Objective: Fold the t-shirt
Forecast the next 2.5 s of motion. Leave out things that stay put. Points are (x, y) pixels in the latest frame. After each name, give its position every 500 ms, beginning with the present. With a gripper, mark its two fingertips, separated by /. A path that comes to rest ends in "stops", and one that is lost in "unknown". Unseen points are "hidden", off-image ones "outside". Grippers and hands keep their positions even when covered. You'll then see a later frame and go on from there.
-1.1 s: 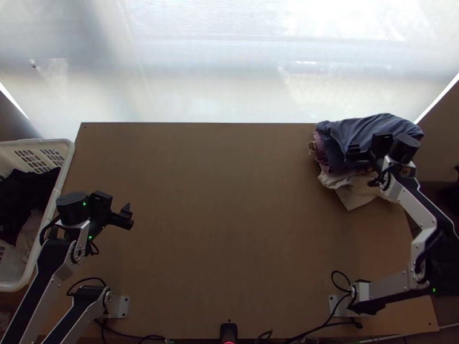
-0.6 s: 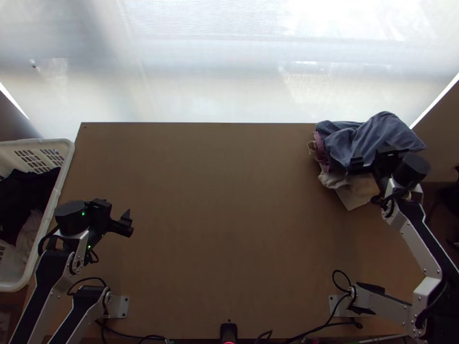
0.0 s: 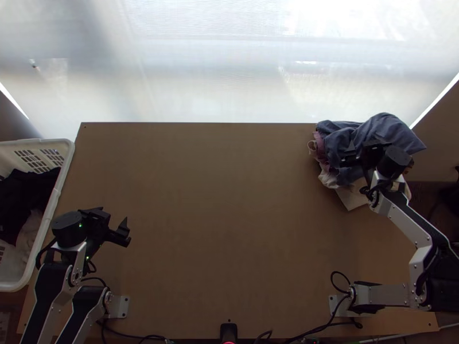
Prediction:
robot's left gripper: (104, 208)/(128, 219) (112, 206)/(137, 217) (112, 210)/(137, 220) (104, 210)/(131, 219) stops
robot's right gripper: (348, 140)/(371, 135) (346, 169)/(377, 165) (338, 200)/(369, 196) (345, 212)/(377, 209) (348, 212)/(380, 211) (348, 213)/(380, 211)

